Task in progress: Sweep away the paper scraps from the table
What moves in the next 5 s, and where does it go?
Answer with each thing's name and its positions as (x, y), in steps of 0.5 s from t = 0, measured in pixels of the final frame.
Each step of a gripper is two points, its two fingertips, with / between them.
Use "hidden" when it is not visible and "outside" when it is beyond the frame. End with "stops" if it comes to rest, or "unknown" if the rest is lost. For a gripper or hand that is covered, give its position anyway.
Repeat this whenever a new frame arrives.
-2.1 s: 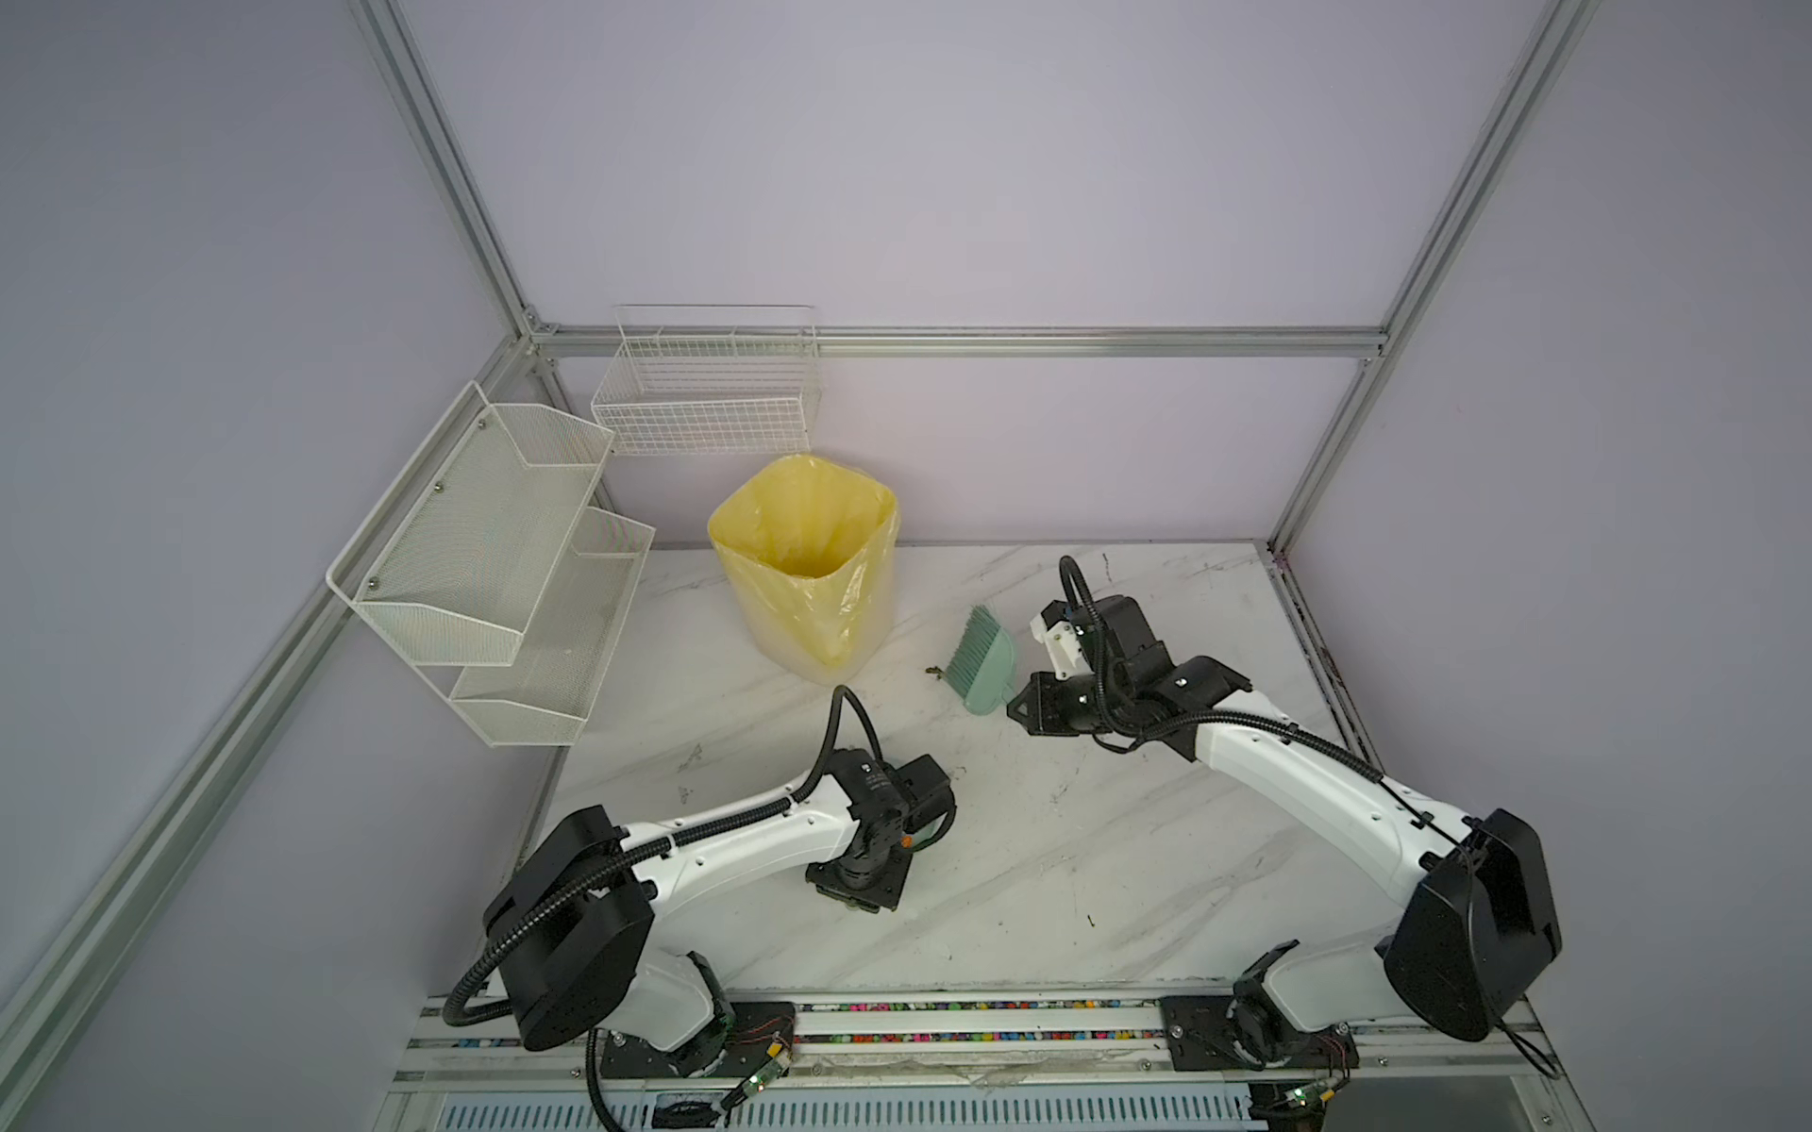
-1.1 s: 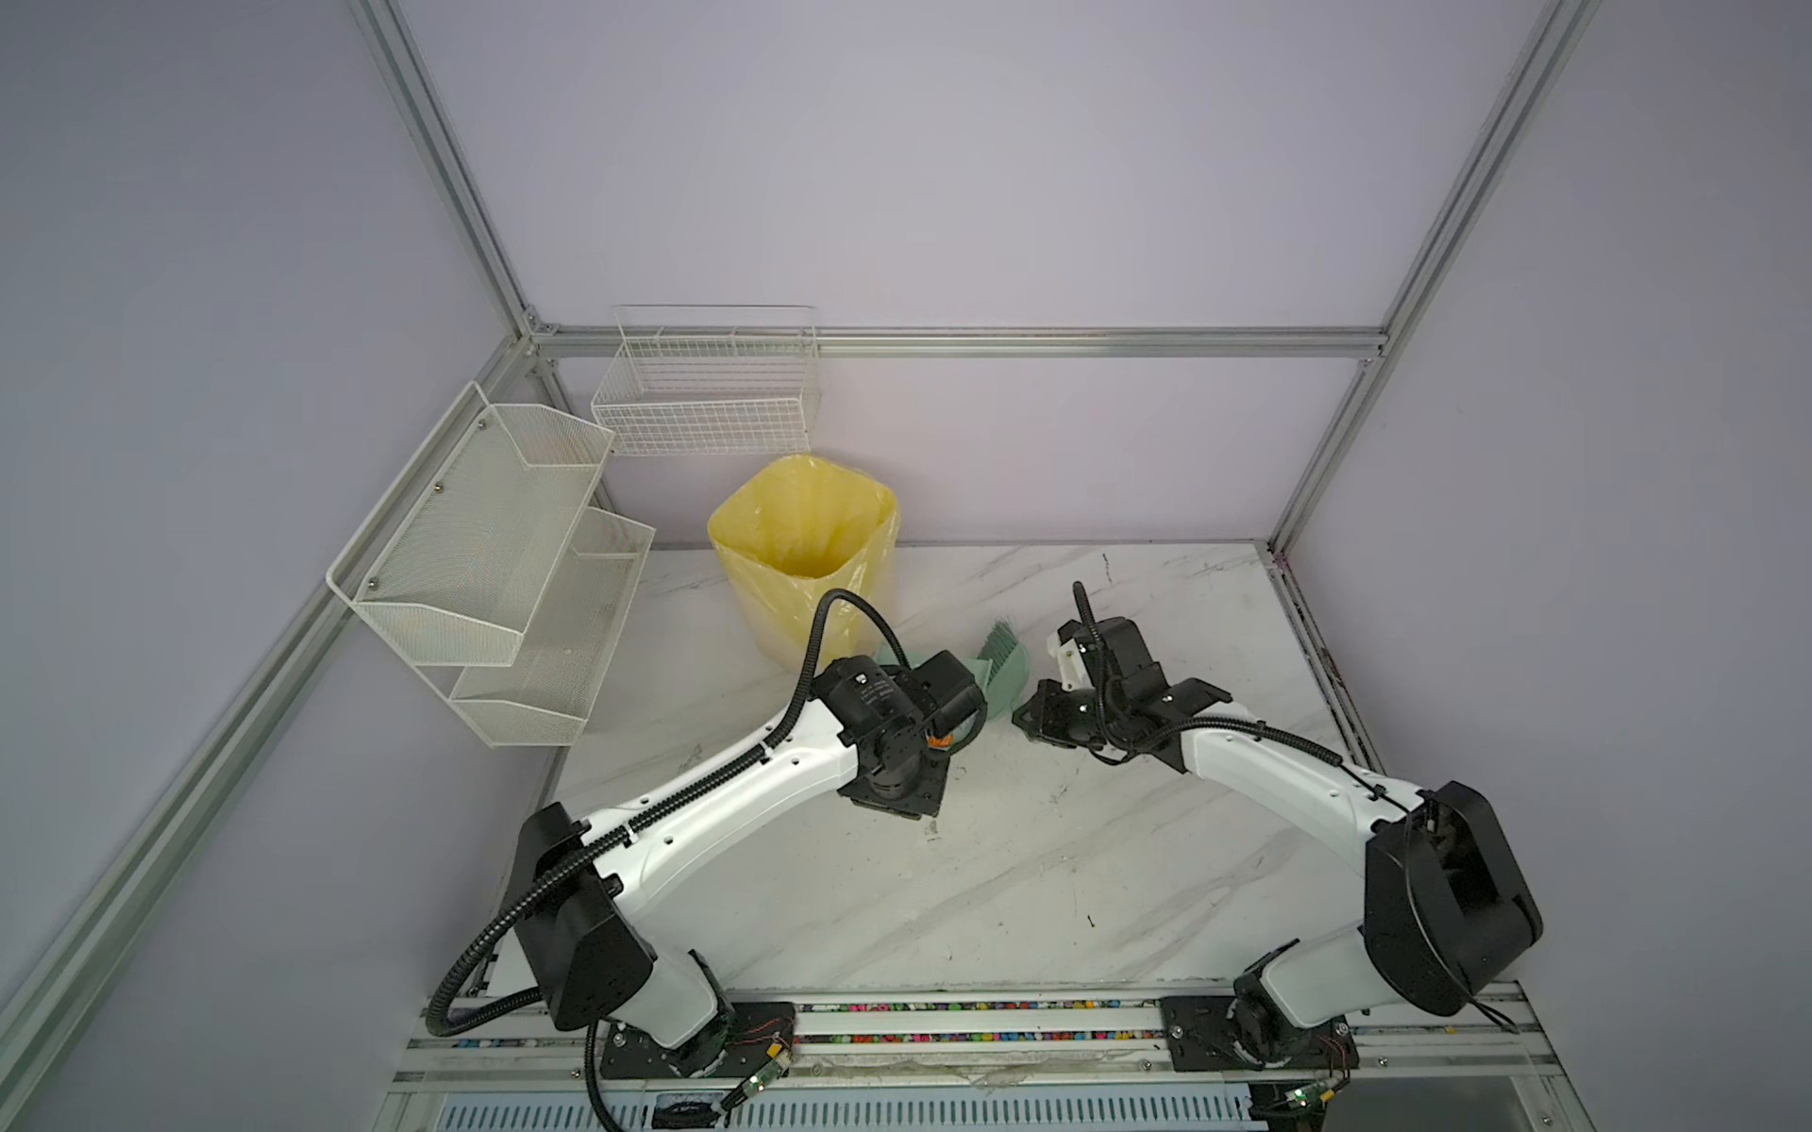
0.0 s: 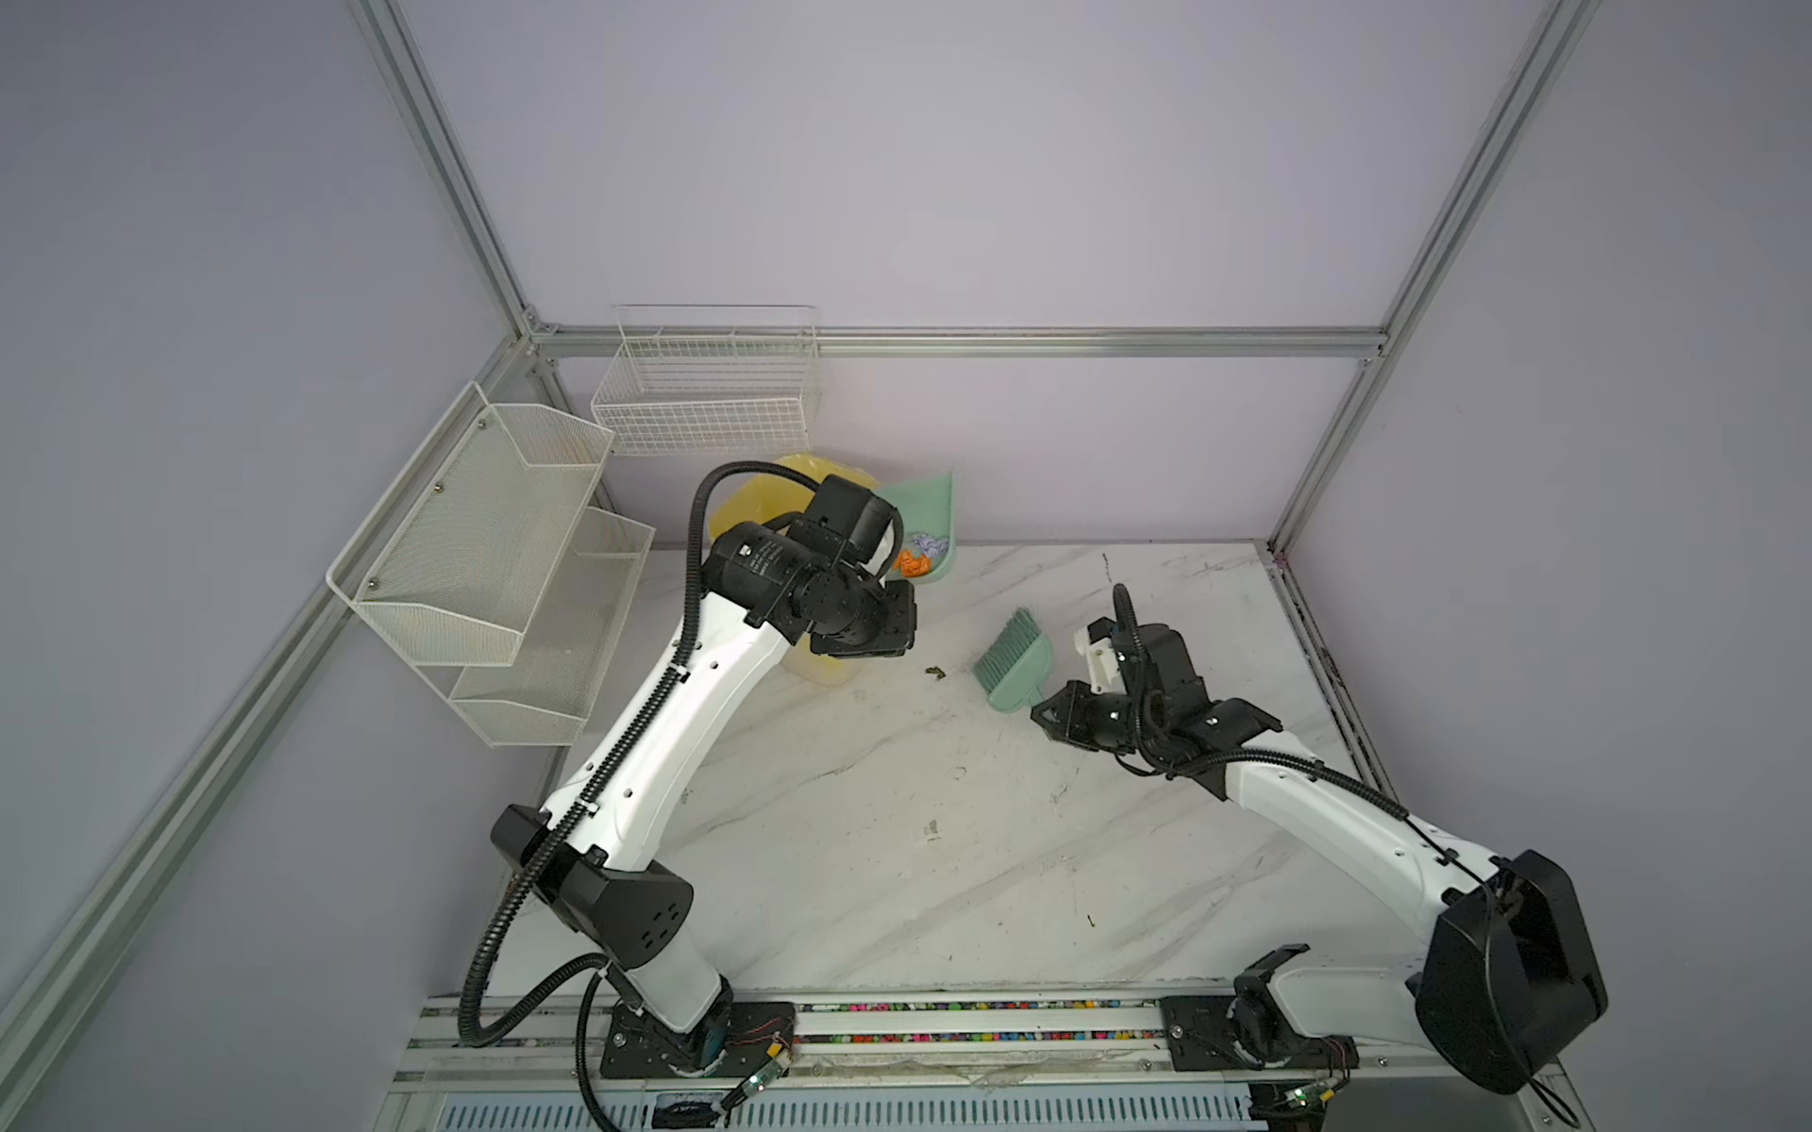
green dustpan: (909, 532) (864, 480) (835, 470) (835, 478) (830, 470) (826, 465) (822, 471) (871, 496) (954, 529) (984, 574) (1013, 619)
green hand brush: (1016, 668) (1016, 663) (1014, 671) (1014, 671) (1014, 671) (1014, 671) (1014, 671) (1039, 647) (1082, 608) stops
orange paper scrap: (912, 563) (864, 512) (832, 509) (826, 517) (821, 512) hidden hidden hidden hidden hidden hidden
pale blue paper scrap: (923, 546) (864, 492) hidden hidden hidden hidden hidden hidden hidden hidden hidden
robot's left gripper: (893, 638)/(911, 637) (877, 580)/(890, 573) (859, 560)/(868, 549) (855, 569)/(858, 556) (857, 551)/(857, 538) (849, 546)/(850, 534) (847, 546)/(847, 534) (846, 586)/(849, 574) (949, 627)/(962, 622) (966, 695)/(983, 697) (976, 701)/(991, 706)
robot's right gripper: (1034, 714)/(1039, 715) (1035, 711)/(1040, 713) (1032, 717)/(1037, 719) (1031, 717)/(1036, 719) (1031, 717)/(1036, 719) (1031, 717)/(1036, 719) (1031, 717)/(1036, 719) (1036, 700)/(1041, 703) (1092, 659)/(1096, 662) (1142, 627)/(1146, 630) (1114, 639)/(1118, 642)

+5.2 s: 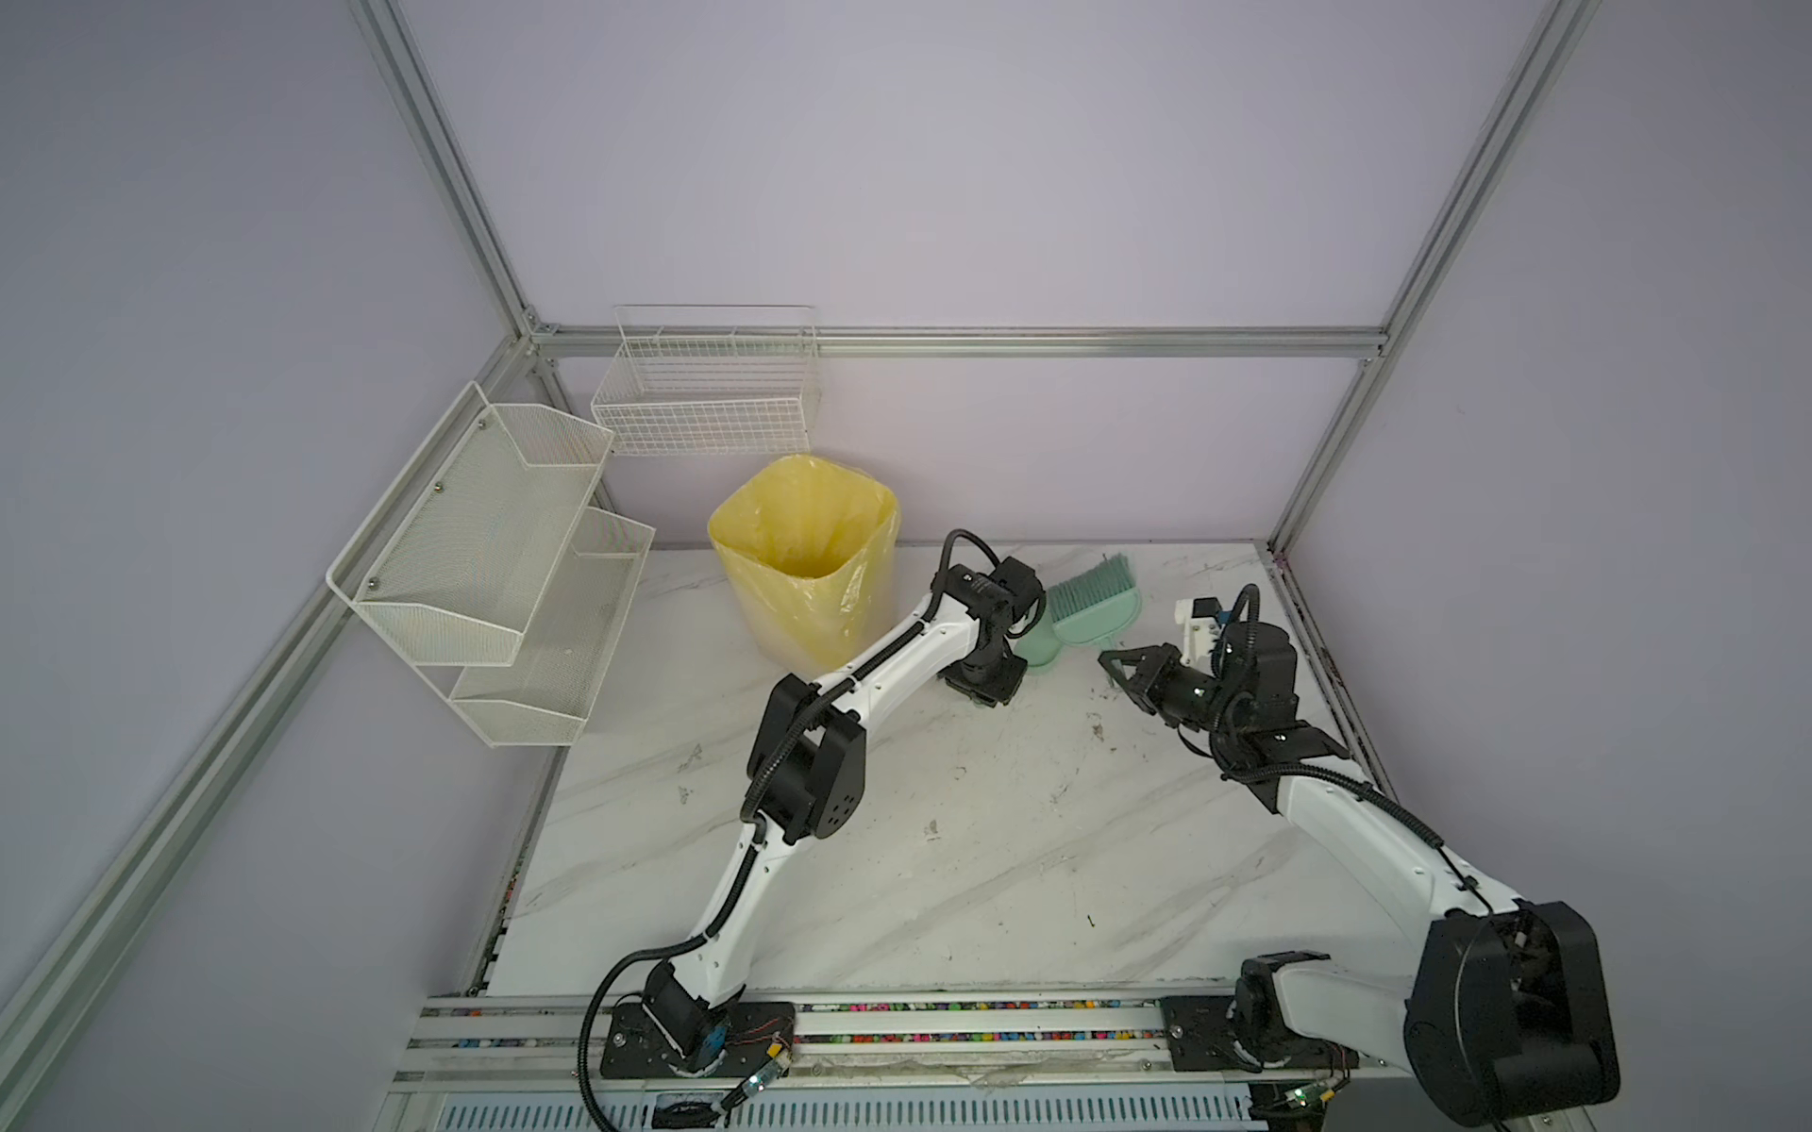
green hand brush: (1096, 606) (1082, 629) (1070, 648) (1058, 660) stops
robot's left gripper: (983, 695)/(997, 702) (990, 707)/(1002, 714) (993, 712)/(1006, 720) (990, 708)/(1010, 721) (986, 681)/(1013, 698) (950, 652)/(1016, 683) (858, 686)/(931, 709) (708, 699)/(787, 687) (660, 711)/(737, 692) (678, 716)/(750, 705) (687, 713)/(758, 707)
robot's right gripper: (1102, 657)/(1105, 661) (1088, 675)/(1090, 679) (1075, 687)/(1078, 691) (1062, 698)/(1064, 702) (1059, 688)/(1074, 708) (1086, 667)/(1120, 705) (1133, 653)/(1172, 691) (1183, 638)/(1231, 678) (1209, 651)/(1263, 694) (1246, 684)/(1305, 733) (1276, 683)/(1334, 736)

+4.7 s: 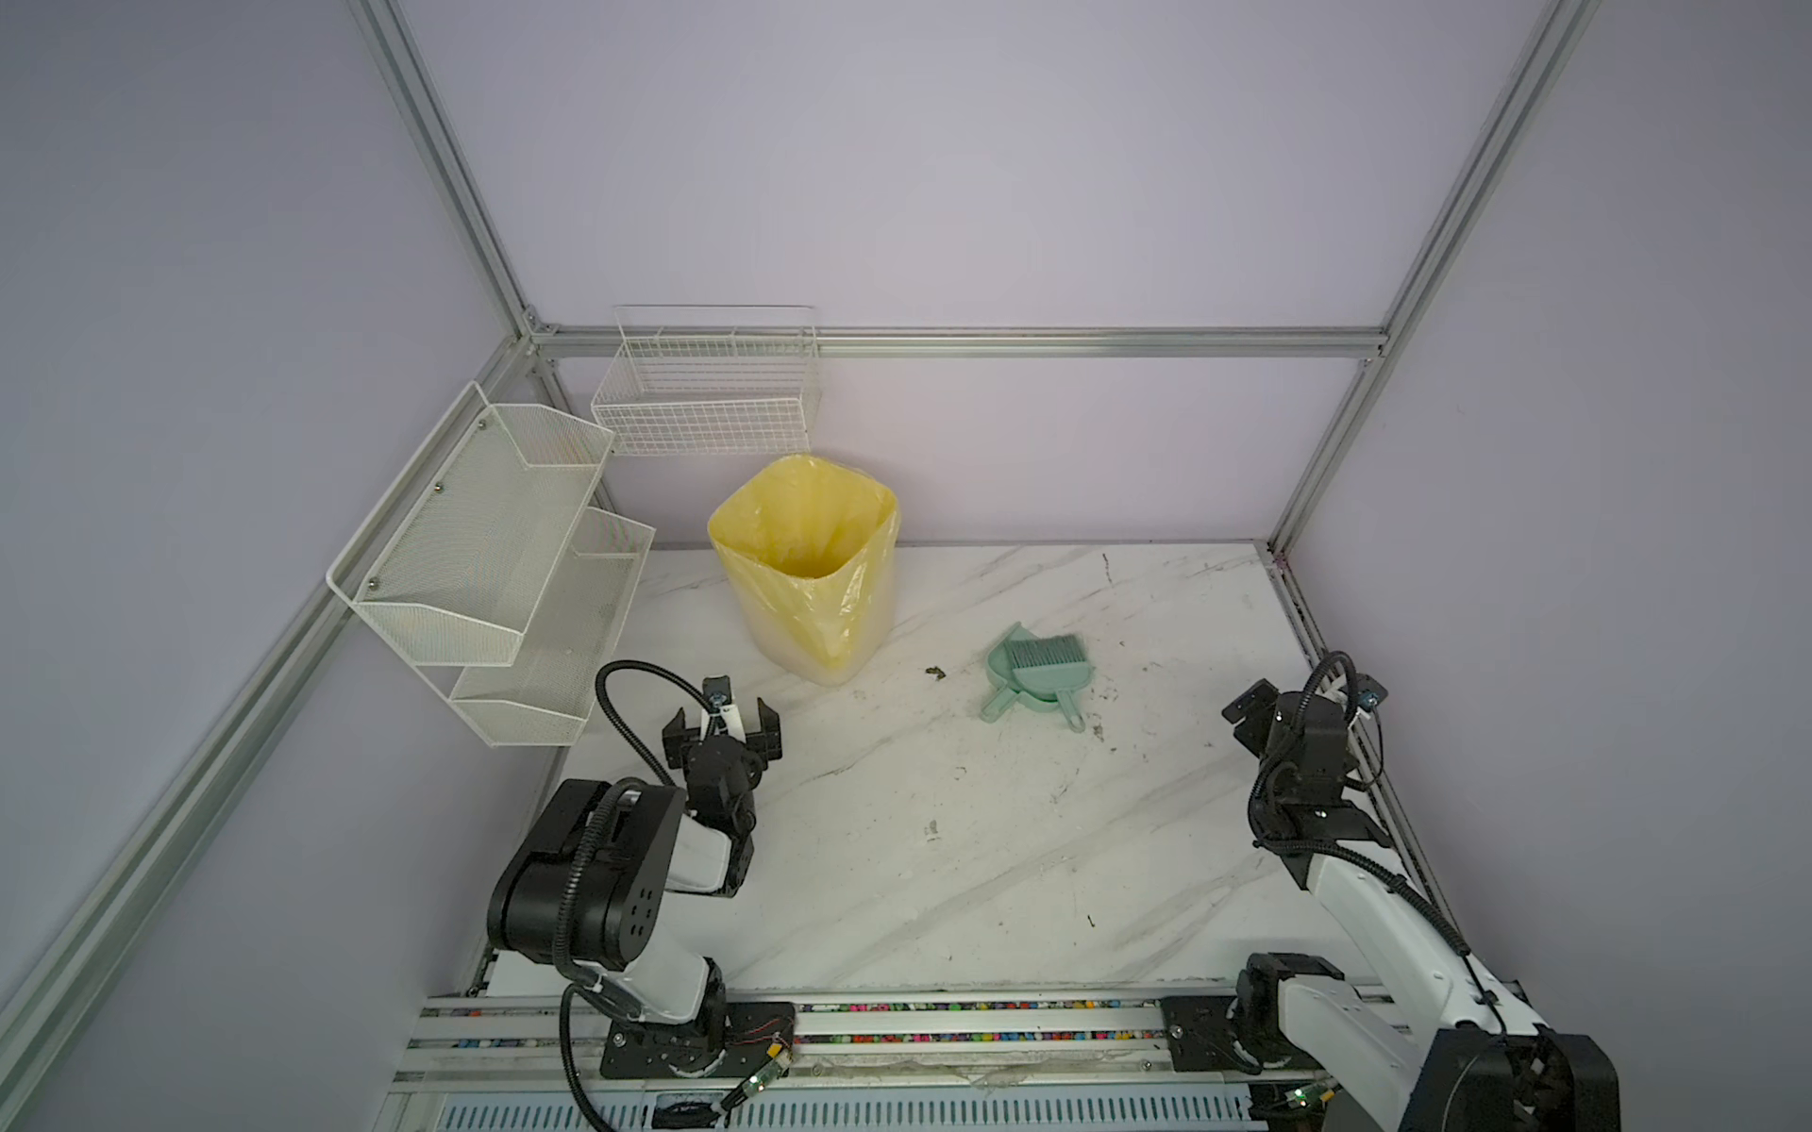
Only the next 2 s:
robot's right gripper: (1261, 685)/(1319, 736) (1271, 682)/(1328, 733) (1252, 661)/(1311, 706) (1162, 651)/(1229, 668) (1166, 648)/(1233, 665)

